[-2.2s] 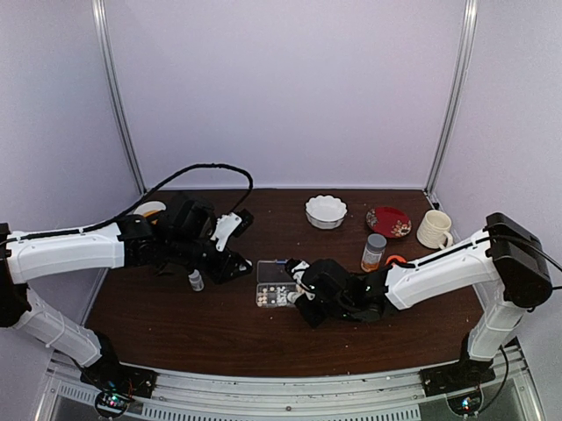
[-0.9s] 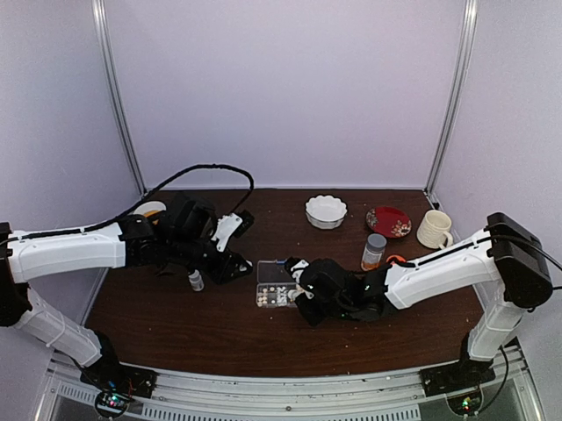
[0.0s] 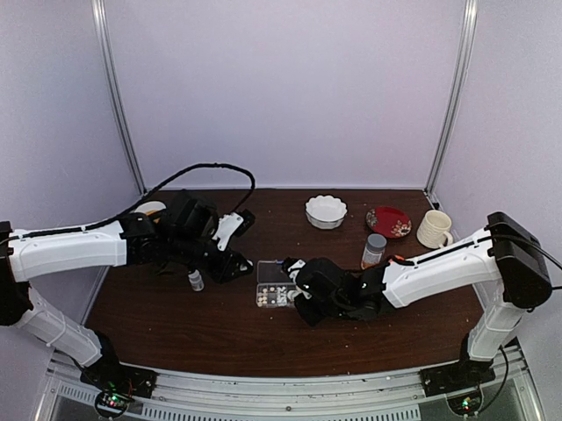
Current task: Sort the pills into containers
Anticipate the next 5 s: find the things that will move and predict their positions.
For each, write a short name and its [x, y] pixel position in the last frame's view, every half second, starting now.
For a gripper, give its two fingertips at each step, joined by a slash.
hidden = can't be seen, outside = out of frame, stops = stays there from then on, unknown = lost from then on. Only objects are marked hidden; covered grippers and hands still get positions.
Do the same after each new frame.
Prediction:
white bottle cap: [248, 265] [249, 270] stops

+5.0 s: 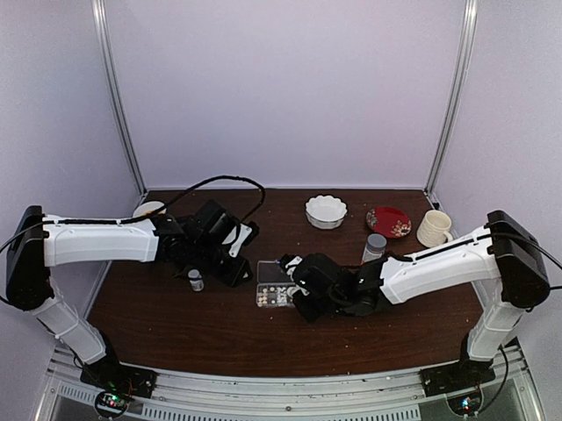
robot's left gripper: [243, 273]/[250, 277] [243, 273]/[250, 277] [243, 273]/[250, 277] [243, 273]/[250, 277] [243, 273]/[250, 277] [243, 273]/[250, 277] [242, 278]/[249, 282] [241, 295]/[248, 299] stops

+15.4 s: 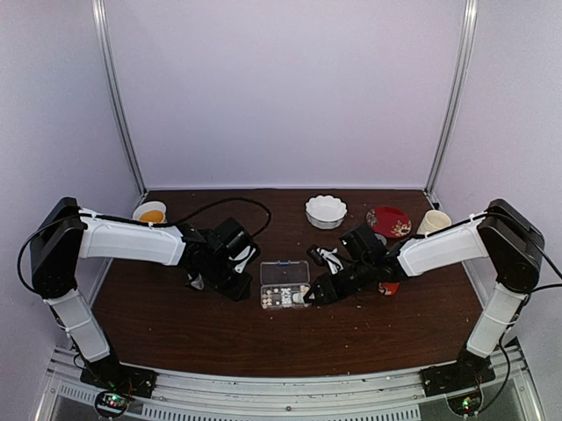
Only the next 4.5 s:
robot's left gripper: [240, 291]/[247, 295] [237, 290]/[251, 297] [261, 286]/[262, 287] [305, 283]/[305, 284] [302, 285]/[302, 286] [300, 280]/[301, 280] [303, 283]/[304, 283] [299, 280]/[299, 280] [308, 289]/[308, 289] [301, 273]/[301, 273]

